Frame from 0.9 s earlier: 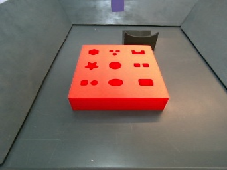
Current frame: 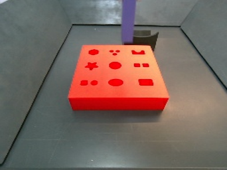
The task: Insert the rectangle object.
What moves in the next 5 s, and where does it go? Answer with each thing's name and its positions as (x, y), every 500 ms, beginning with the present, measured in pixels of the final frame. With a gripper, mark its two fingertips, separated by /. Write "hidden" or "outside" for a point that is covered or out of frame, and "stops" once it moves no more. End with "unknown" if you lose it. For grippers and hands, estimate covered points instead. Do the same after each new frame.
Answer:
purple rectangular peg: (128, 19) (135, 34) (141, 50) (146, 53) (147, 49) (150, 48) (156, 52) (154, 55) (157, 61) (156, 60) (153, 64)
gripper: outside (148, 34)/(129, 35) (153, 52)/(135, 51) (154, 49)/(137, 45) (155, 47)/(141, 41) (156, 46)/(145, 39) (164, 54)/(157, 46) (158, 55)/(154, 46) (160, 61)/(158, 52) (160, 61)/(158, 52) (158, 62)/(154, 53)

